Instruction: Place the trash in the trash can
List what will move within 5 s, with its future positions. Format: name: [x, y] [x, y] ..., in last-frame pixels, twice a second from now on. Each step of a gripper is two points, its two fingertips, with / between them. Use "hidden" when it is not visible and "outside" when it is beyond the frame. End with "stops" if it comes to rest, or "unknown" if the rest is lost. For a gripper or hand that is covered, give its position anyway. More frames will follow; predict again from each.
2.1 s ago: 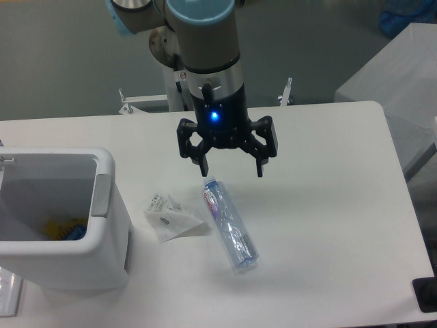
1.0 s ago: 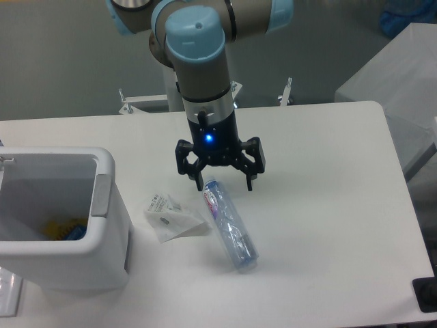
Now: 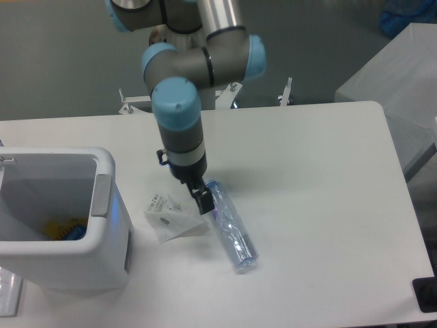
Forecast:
crumpled white wrapper: [173, 219] [173, 219] [172, 218] [173, 217] [179, 220] [184, 222] [171, 208] [103, 196] [67, 205] [59, 220] [67, 227]
gripper: [203, 210]/[186, 182] [185, 224]/[172, 194] [187, 225]/[176, 200] [185, 220]/[180, 210] [197, 208]/[197, 208] [200, 205]/[200, 204] [195, 203]/[194, 203] [126, 174]/[124, 174] [49, 195]/[47, 194] [57, 209]/[21, 195] [65, 203]/[14, 184]

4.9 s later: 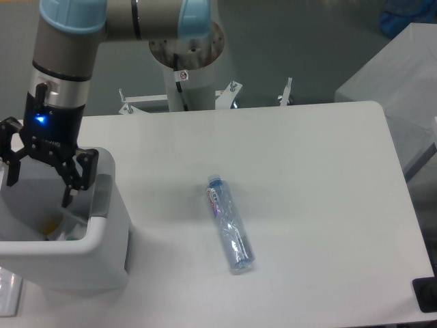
clear plastic bottle: [230, 225] [230, 225] [230, 225] [230, 225] [230, 225] [230, 225] [230, 225] [230, 225] [231, 224] [238, 223] [216, 208]
gripper: [65, 203]/[14, 184] [201, 193]/[147, 190] [268, 206]/[225, 214] [279, 231]/[241, 243] [272, 245]/[234, 253] [261, 250]/[225, 257] [260, 252]/[224, 259] [255, 256]/[229, 260] [254, 256]/[231, 261] [263, 256]/[238, 261] [270, 245]/[234, 249]

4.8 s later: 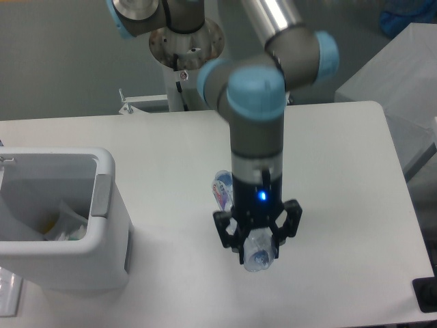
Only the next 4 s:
clear plastic bottle: [242, 221] [182, 192] [108, 171] [50, 173] [32, 190] [36, 205] [47, 213] [55, 218] [63, 223]
gripper: [278, 252]/[246, 258] [226, 222]/[184, 219] [107, 200]/[63, 190] [57, 198]/[11, 185] [33, 225]/outside [41, 243]/outside [52, 250]/[4, 236] [69, 250]/[6, 231] [209, 235]/[152, 232]

